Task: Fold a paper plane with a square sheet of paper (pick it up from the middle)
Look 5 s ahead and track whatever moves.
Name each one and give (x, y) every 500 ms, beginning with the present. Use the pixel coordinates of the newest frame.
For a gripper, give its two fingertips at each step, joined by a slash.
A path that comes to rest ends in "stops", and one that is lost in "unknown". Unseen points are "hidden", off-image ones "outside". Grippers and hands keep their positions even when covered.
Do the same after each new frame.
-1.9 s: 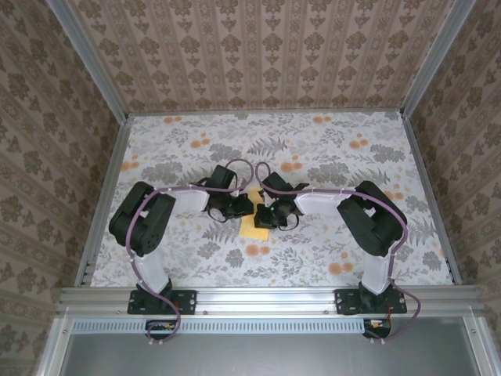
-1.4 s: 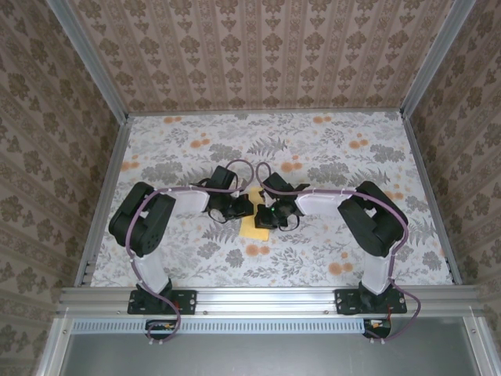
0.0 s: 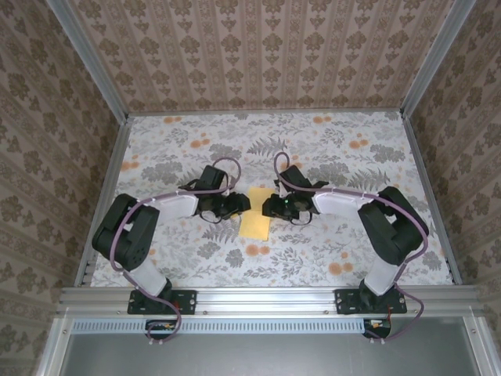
yellow sheet of paper: (257, 213) (257, 213) (257, 213) (257, 211) (252, 204) (237, 195) (229, 188) (245, 194) (251, 196) stops
robot's left gripper: (241, 212)/(249, 208) (244, 213)/(252, 209) (247, 216)/(255, 211) (254, 213)/(256, 211) (253, 195)/(254, 195) (235, 177)/(236, 177) (247, 193)/(249, 195) (257, 196)/(272, 204) (233, 180)/(257, 177) (178, 196)/(198, 182) (173, 200)/(192, 184)
robot's right gripper: (264, 213)/(272, 215) (266, 212)/(267, 212) (268, 214)/(270, 215) (266, 204)/(275, 207) (291, 182)/(315, 189) (313, 181)/(338, 190) (327, 189)/(351, 201) (329, 188)/(352, 202) (306, 188)/(326, 197) (242, 190)/(256, 193) (230, 201)/(243, 202)

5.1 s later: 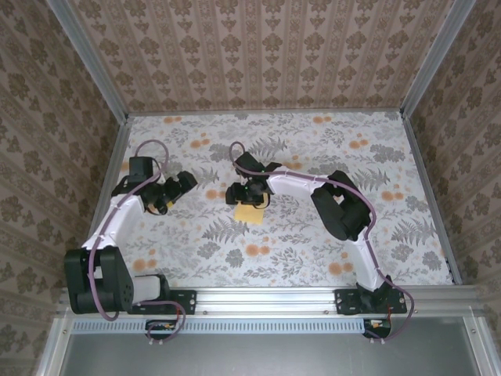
yellow sheet of paper: (251, 197) (262, 206) (266, 210) (266, 211) (266, 211) (265, 211) (265, 211) (265, 210) (259, 204) (260, 209) (260, 213)
robot's left gripper: (174, 200)/(194, 184) (196, 200)/(213, 190) (248, 194)/(255, 192) (257, 198)/(261, 197) (255, 204)/(259, 203) (255, 205)/(259, 204) (255, 205)/(259, 203) (255, 205)/(259, 204) (254, 198)/(259, 197) (249, 193)/(253, 192) (252, 203)/(255, 203)
robot's right gripper: (230, 203)/(244, 204) (246, 215)/(261, 214) (275, 213)/(290, 217) (277, 223)/(289, 227) (275, 225)/(287, 229) (274, 228)/(284, 233) (273, 227)/(280, 231) (274, 224)/(276, 225) (267, 219)/(268, 219) (268, 221)/(269, 222) (273, 226)/(274, 227)

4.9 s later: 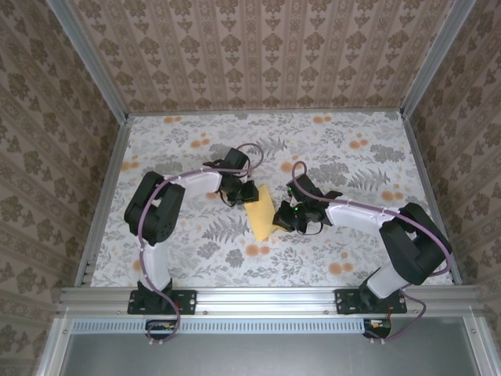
robot's right gripper: (274, 225)/(275, 226) (264, 222)/(265, 222) (261, 221)/(262, 221) (259, 219)/(260, 220) (258, 220)/(260, 220) (259, 222)/(261, 223) (258, 224)/(260, 224) stops

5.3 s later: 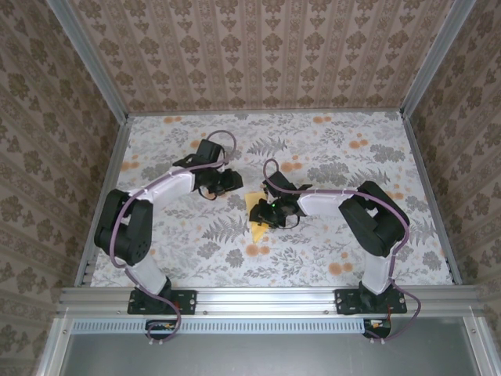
robot's left gripper: (233, 189)/(240, 186) (235, 198)/(240, 196) (247, 214)/(248, 214) (252, 218)/(252, 218) (252, 223)/(252, 223) stops
robot's right gripper: (252, 221)/(259, 224) (253, 222)/(259, 224) (258, 224)/(258, 224) (258, 224)/(258, 224) (258, 224)/(259, 224) (261, 223)/(262, 223) (264, 224)/(265, 224) (265, 220)/(266, 221) (272, 214)/(272, 214) (268, 214)/(268, 214) (258, 237)/(258, 238)

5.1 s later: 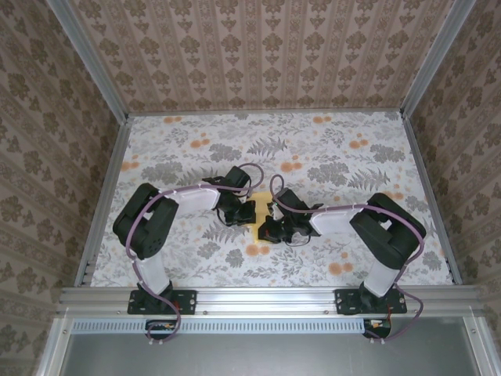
robot's left gripper: (251, 223)/(252, 223) (251, 223)/(252, 223) (251, 223)/(252, 223) (251, 223)/(252, 223) (252, 223)/(252, 223) (247, 219)/(252, 218) (256, 231)/(256, 231) stops
robot's right gripper: (258, 239)/(258, 239) (256, 238)/(256, 238) (253, 243)/(253, 243) (257, 233)/(257, 233) (260, 232)/(261, 232) (261, 231)/(261, 231) (261, 229)/(261, 229) (261, 228)/(261, 228) (261, 228)/(261, 228) (261, 228)/(261, 228) (270, 219)/(271, 219)

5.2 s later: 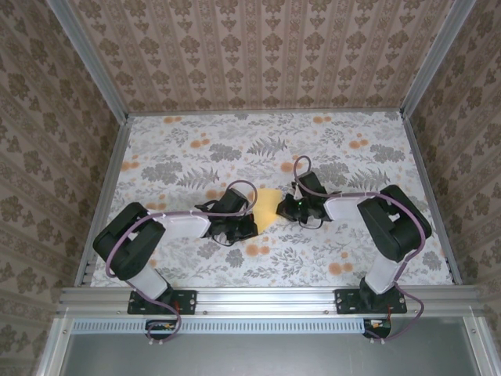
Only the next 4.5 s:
robot's left gripper: (255, 234)/(255, 234) (255, 234)/(255, 234) (255, 234)/(255, 234) (254, 237)/(254, 237) (249, 242)/(249, 242) (253, 228)/(254, 228) (254, 230)/(255, 230) (254, 231)/(255, 230) (251, 214)/(254, 214) (250, 217)/(250, 217)
robot's right gripper: (277, 213)/(278, 213) (269, 214)/(270, 215) (266, 222)/(266, 223) (266, 222)/(266, 223) (266, 222)/(267, 222) (266, 221)/(266, 221) (267, 219)/(268, 219) (282, 208)/(283, 208) (281, 200)/(289, 205) (277, 209)/(285, 213)

